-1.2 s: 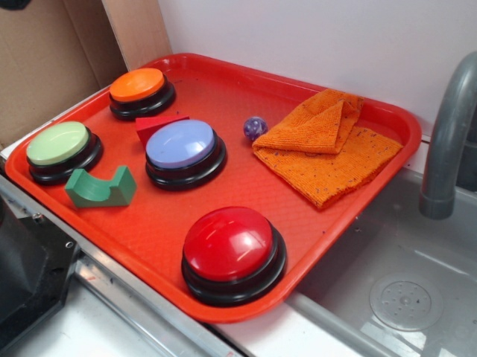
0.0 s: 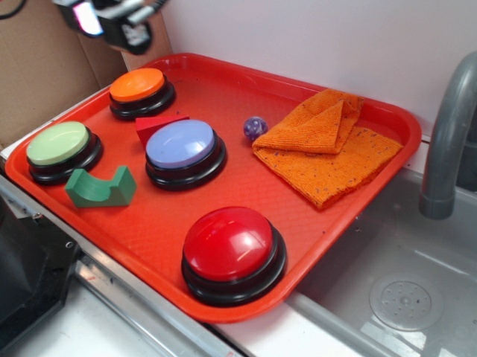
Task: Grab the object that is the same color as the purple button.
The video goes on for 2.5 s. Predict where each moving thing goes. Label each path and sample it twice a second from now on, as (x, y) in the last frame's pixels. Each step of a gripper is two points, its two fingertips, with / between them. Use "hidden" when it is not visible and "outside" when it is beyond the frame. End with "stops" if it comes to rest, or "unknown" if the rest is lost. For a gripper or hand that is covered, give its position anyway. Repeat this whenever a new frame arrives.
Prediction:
small purple ball: (256, 129) (256, 129) (256, 129) (258, 129) (241, 96) (223, 64)
robot's right gripper: (102, 38)/(138, 48) (183, 76)/(225, 90) (227, 123)/(267, 134) (249, 132)/(279, 143) (248, 131)/(273, 141) (209, 58)/(239, 64)

